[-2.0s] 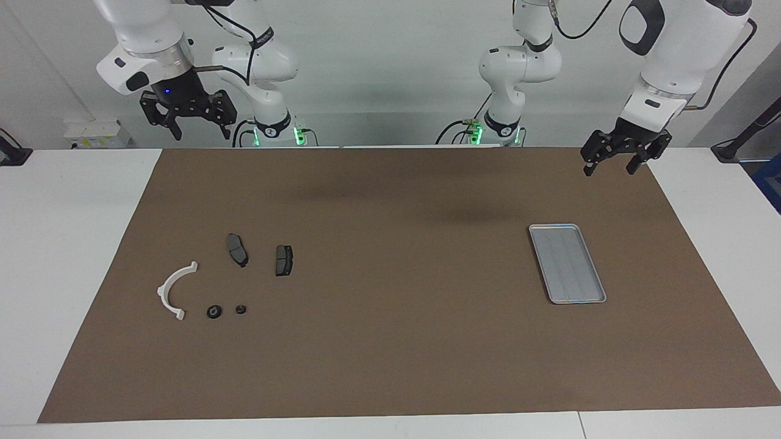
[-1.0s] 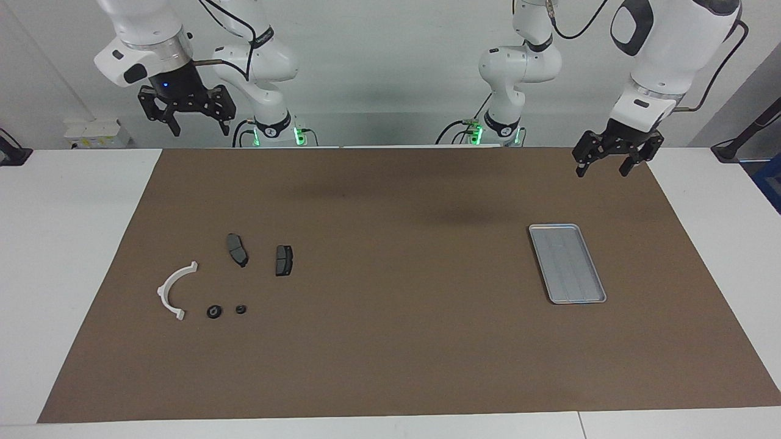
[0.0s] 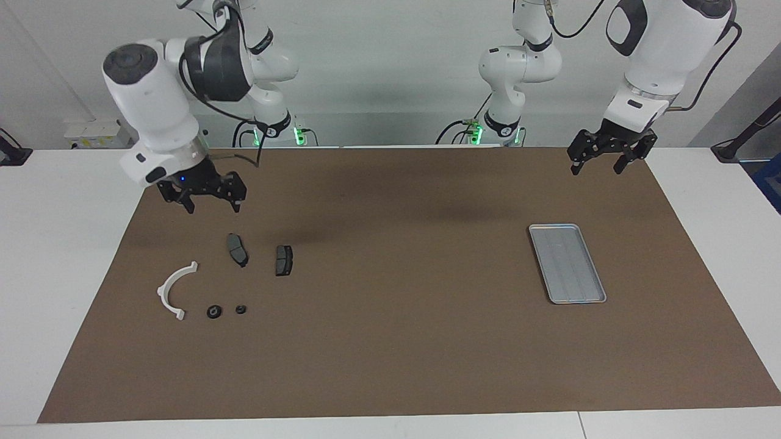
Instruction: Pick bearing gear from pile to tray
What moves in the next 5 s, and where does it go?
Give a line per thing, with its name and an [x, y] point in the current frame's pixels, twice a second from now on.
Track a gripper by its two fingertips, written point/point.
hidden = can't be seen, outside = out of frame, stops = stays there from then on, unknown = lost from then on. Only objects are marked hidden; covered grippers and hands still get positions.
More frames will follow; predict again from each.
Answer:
small black bearing gear: [240, 310] [240, 310] [240, 310] [240, 310] [240, 310] [240, 310] [240, 310] [241, 306] [253, 275] [357, 239] [412, 231]
robot's left gripper: [577, 172]/[617, 170] [577, 171]/[616, 169] [577, 171]/[617, 169] [577, 171]/[617, 169] [577, 171]/[617, 169] [577, 171]/[616, 169] [572, 172]/[611, 169] [571, 172]/[611, 169] [566, 172]/[606, 170] [566, 174]/[604, 173] [566, 184]/[604, 183]
robot's right gripper: [194, 212]/[236, 211] [216, 272]/[252, 276] [228, 300]/[261, 310] [229, 305]/[259, 316] [222, 304]/[250, 316] [225, 303]/[250, 315] [236, 308]/[247, 313] [237, 308]/[245, 311] [240, 274]/[249, 277] [364, 227]/[372, 232] [415, 226]/[421, 231]

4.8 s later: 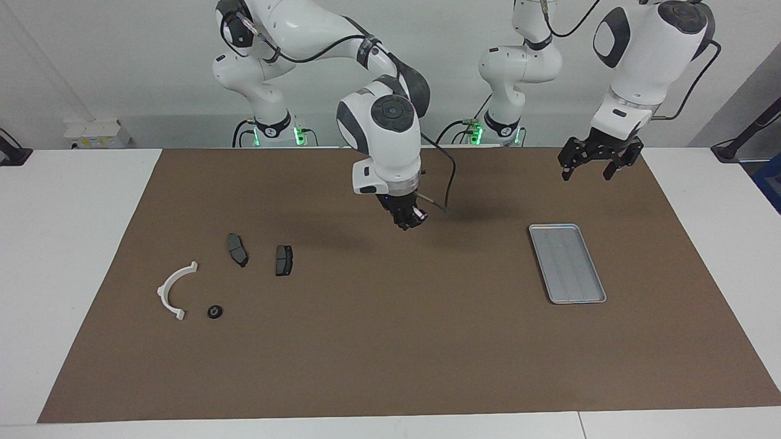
small black bearing gear: [406, 227] [418, 236] [429, 246] stops
robot's left gripper: [568, 178]/[606, 176] [564, 191]/[602, 190] [564, 193]/[601, 192] [563, 194]/[600, 193] [541, 195]/[577, 193] [471, 203]/[505, 197] [430, 237]/[461, 229] [418, 252]/[448, 244] [414, 249]/[444, 241] [413, 248]/[442, 241] [410, 250]/[437, 243]
robot's right gripper: [399, 223]/[406, 228] [426, 234]/[432, 238] [424, 243]/[430, 248] [421, 245]/[428, 251] [398, 234]/[421, 255] [293, 264]/[328, 278] [189, 295]/[227, 300] [196, 305]/[230, 314] [195, 307]/[228, 317] [200, 307]/[226, 317] [207, 309]/[219, 314]

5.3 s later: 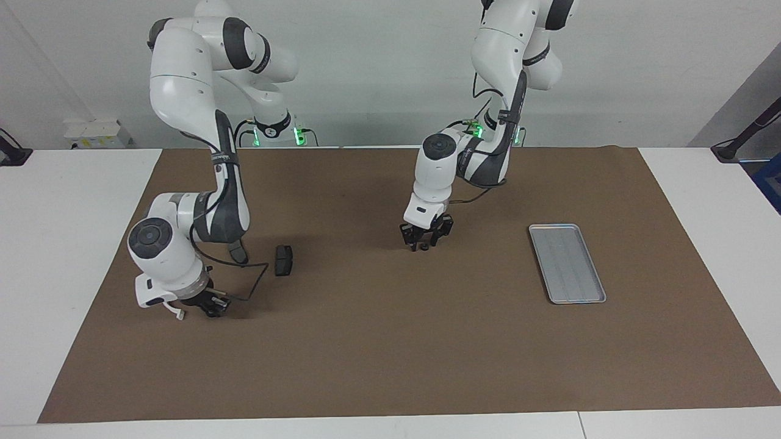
small black bearing gear: [425, 246] [426, 251] [535, 241] [574, 237] [575, 237] [563, 240] stops
large black bearing gear: [215, 312] [221, 292] [280, 258] [352, 242] [398, 242] [426, 251] stops
robot's left gripper: [413, 251]/[433, 246] [422, 254]/[430, 252] [528, 245]/[537, 243] [582, 235]/[591, 235] [564, 238]/[572, 238] [557, 242]/[565, 242] [549, 241]/[569, 242] [553, 229]/[588, 228] [471, 236]/[504, 228] [411, 254]/[441, 247] [413, 259]/[443, 252]
robot's right gripper: [207, 309]/[219, 313] [212, 289]/[226, 293] [262, 254]/[276, 259] [369, 232]/[380, 239] [420, 238]/[429, 245] [425, 250]/[434, 257] [425, 253]/[434, 260] [413, 245]/[433, 261] [354, 261]/[381, 282] [276, 275]/[311, 286] [238, 278]/[276, 283]

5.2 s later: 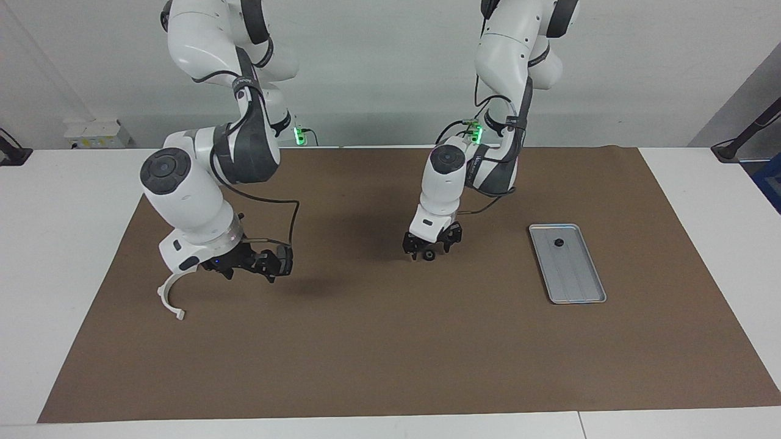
large black bearing gear: [428, 255] [428, 255] [430, 256] [511, 249] [569, 250] [571, 263] [566, 269] stops
robot's left gripper: [414, 259]/[444, 252] [415, 259]/[443, 252] [427, 264]/[439, 262] [524, 250]/[538, 248] [578, 257]/[591, 257] [566, 270]/[578, 270] [563, 272]/[576, 272] [560, 270]/[584, 271] [610, 245]/[650, 242] [625, 171]/[664, 165] [585, 172]/[624, 168]
robot's right gripper: [233, 276]/[272, 279] [207, 257]/[249, 256] [194, 188]/[237, 187] [179, 164]/[225, 160] [175, 153]/[221, 150] [175, 153]/[222, 150] [178, 162]/[224, 158] [179, 166]/[225, 162] [187, 164]/[232, 162] stops

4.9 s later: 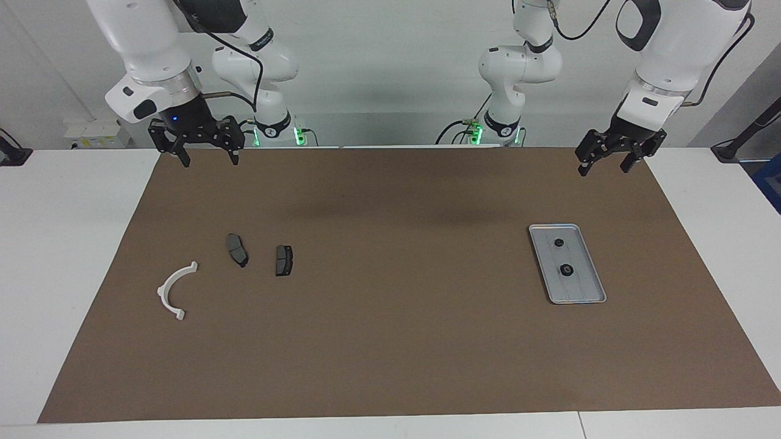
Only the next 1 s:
robot's left gripper: [585, 172]/[624, 168] [585, 162]/[624, 158] [584, 155]/[623, 151]

